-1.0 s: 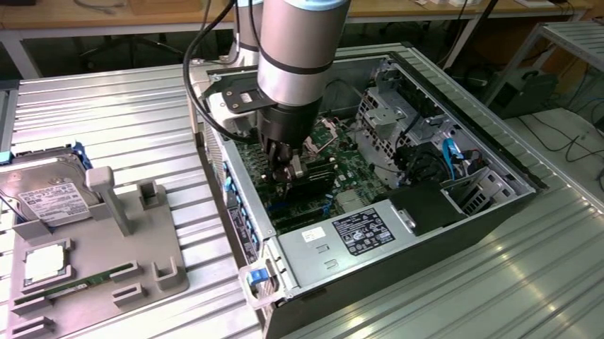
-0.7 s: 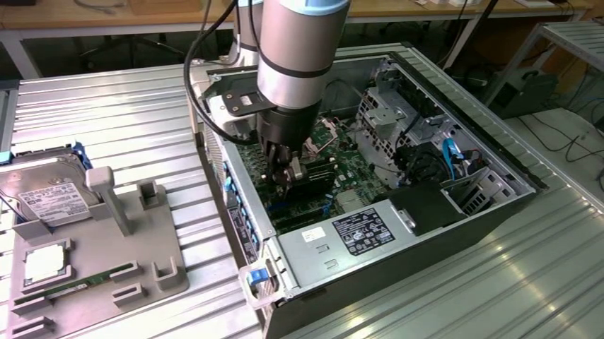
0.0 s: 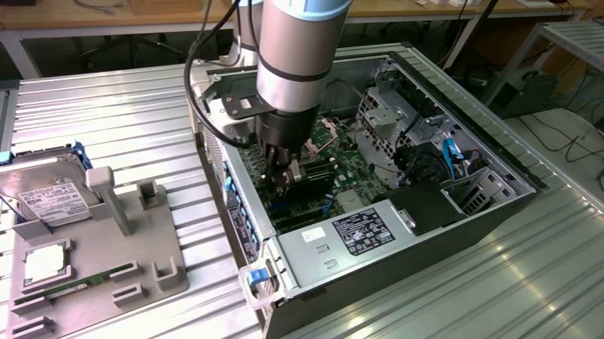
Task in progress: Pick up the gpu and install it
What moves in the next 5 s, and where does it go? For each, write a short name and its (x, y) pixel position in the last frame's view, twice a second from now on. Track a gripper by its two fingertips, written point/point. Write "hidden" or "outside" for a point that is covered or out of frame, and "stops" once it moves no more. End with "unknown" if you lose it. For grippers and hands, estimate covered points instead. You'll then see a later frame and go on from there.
gripper: (273, 183)/(273, 184) (273, 185)/(273, 186) (272, 186)/(273, 187) (273, 183)/(273, 184) (274, 176)/(274, 177) (266, 178)/(266, 178) (258, 179)/(258, 180) (256, 178)/(257, 179) (253, 177)/(253, 178) stops

